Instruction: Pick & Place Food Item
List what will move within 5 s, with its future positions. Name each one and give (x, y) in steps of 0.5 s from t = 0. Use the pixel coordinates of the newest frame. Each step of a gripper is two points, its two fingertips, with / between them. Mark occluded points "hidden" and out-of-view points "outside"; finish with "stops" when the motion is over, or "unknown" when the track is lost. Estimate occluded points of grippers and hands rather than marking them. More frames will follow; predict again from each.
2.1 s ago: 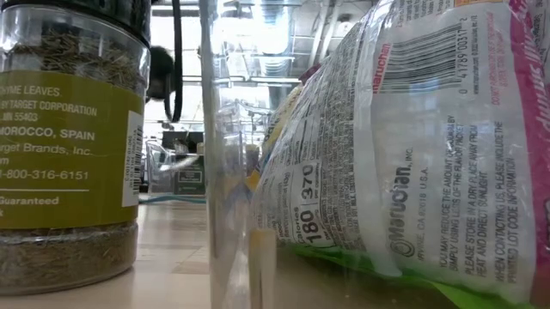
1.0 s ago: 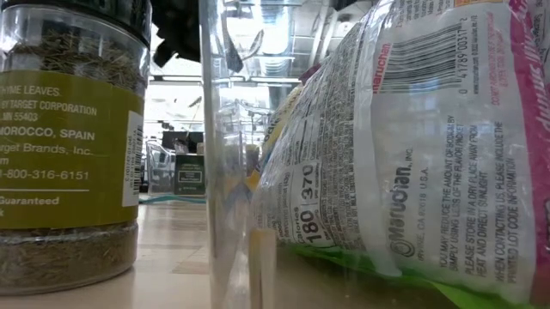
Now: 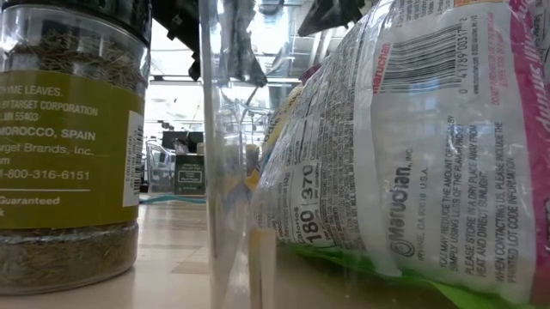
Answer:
robot's left gripper: (263, 84)/(264, 84) (259, 89)/(260, 89) (254, 95)/(255, 95) (252, 98)/(253, 98) (252, 98)/(252, 98) (253, 97)/(255, 97) (241, 89)/(247, 85) (238, 78)/(243, 72) (239, 77)/(244, 72) (239, 77)/(244, 71) (243, 72)/(248, 66)
robot's right gripper: (300, 33)/(300, 33) (298, 34)/(298, 35) (290, 38)/(299, 50) (278, 55)/(287, 66) (279, 59)/(285, 65) (281, 61)/(282, 61) (304, 86)/(304, 86) (348, 76)/(348, 76) (389, 73)/(389, 73) (381, 103)/(381, 103) (380, 129)/(380, 129)

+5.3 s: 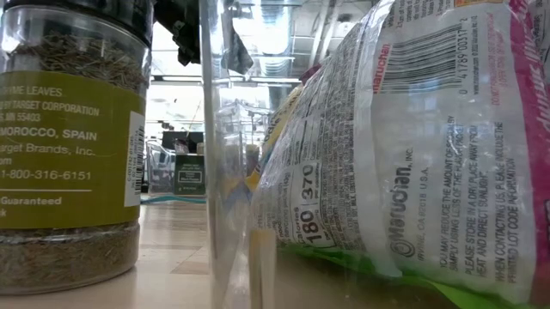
robot's left gripper: (243, 72)/(248, 66) (243, 72)/(248, 66) (243, 72)/(249, 65) (243, 72)/(249, 65) (243, 72)/(249, 65) (243, 72)/(249, 65) (243, 72)/(249, 65) (236, 81)/(242, 72) (146, 124)/(152, 118) (138, 170)/(143, 168) (181, 163)/(182, 161)
robot's right gripper: (383, 139)/(383, 139) (383, 143)/(384, 143) (386, 164)/(387, 165) (388, 168)/(393, 169) (387, 166)/(394, 168) (367, 108)/(371, 111) (370, 35)/(372, 38) (389, 42)/(389, 42) (408, 44)/(408, 44) (404, 64)/(404, 64) (396, 64)/(396, 64)

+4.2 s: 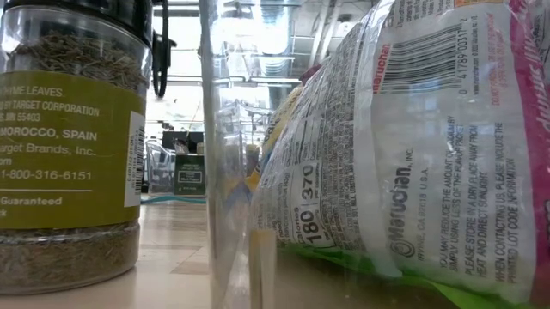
robot's left gripper: (134, 141)/(140, 141) (171, 160)/(174, 158) (183, 175)/(183, 174) (177, 185)/(178, 185) (177, 185)/(181, 185) (173, 190)/(175, 191) (169, 195)/(170, 198) (170, 195)/(171, 198) (164, 202)/(165, 205) (172, 202)/(172, 203) (181, 199)/(181, 199)
robot's right gripper: (407, 49)/(407, 50) (403, 64)/(403, 64) (391, 61)/(391, 62) (389, 60)/(389, 60) (386, 57)/(386, 57) stops

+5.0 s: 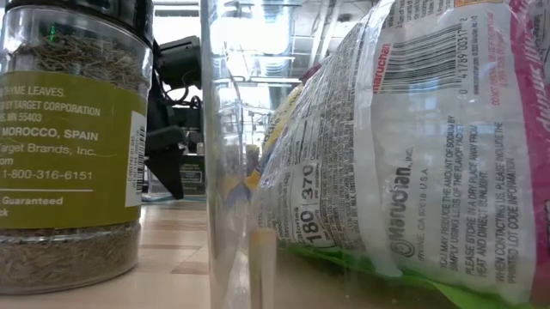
robot's left gripper: (181, 199)/(181, 199) (183, 195)/(183, 196) (207, 138)/(207, 137) (246, 46)/(246, 45) (262, 48)/(262, 46) (297, 77)/(298, 76) (315, 88)/(317, 86) (315, 88)/(317, 87) (316, 86)/(317, 85) (316, 86)/(318, 85) (311, 99)/(312, 98)
robot's right gripper: (385, 54)/(385, 55) (385, 54)/(385, 54) (385, 55)/(385, 55) (383, 53)/(383, 53) (378, 54)/(378, 54) (352, 45)/(352, 45) (348, 48)/(352, 54) (343, 48)/(354, 64) (341, 51)/(350, 63) (337, 50)/(346, 63) (323, 64)/(331, 75)

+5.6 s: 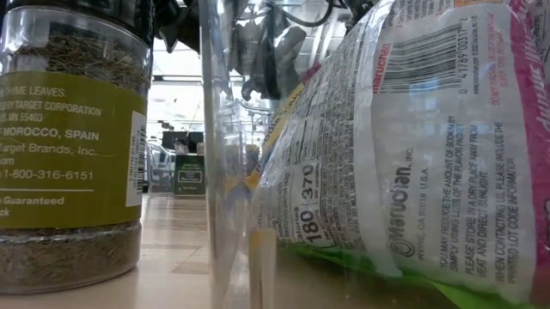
robot's left gripper: (310, 100)/(312, 99) (310, 100)/(312, 99) (303, 88)/(312, 83) (284, 61)/(295, 51) stops
robot's right gripper: (330, 69)/(338, 79) (334, 75)/(335, 75) (339, 79)/(340, 80) (377, 66)/(378, 67) (393, 98)/(393, 98) (380, 120)/(381, 120) (373, 140)/(374, 141) (366, 147)/(368, 149) (369, 150)/(376, 155) (373, 152)/(382, 157) (387, 138)/(395, 144)

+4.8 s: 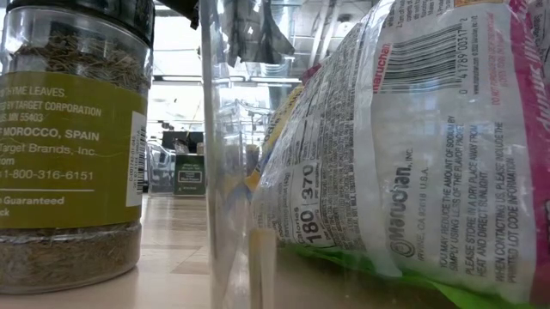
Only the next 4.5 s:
robot's left gripper: (285, 60)/(294, 52) (285, 60)/(294, 52) (285, 60)/(294, 52) (271, 81)/(280, 71) (242, 106)/(258, 92) (246, 141)/(264, 127) (257, 154)/(277, 138) (264, 171)/(292, 149) (267, 183)/(288, 167) (275, 177)/(284, 170)
robot's right gripper: (387, 150)/(396, 156) (387, 117)/(394, 123) (393, 85)/(396, 89) (408, 85)/(409, 86) stops

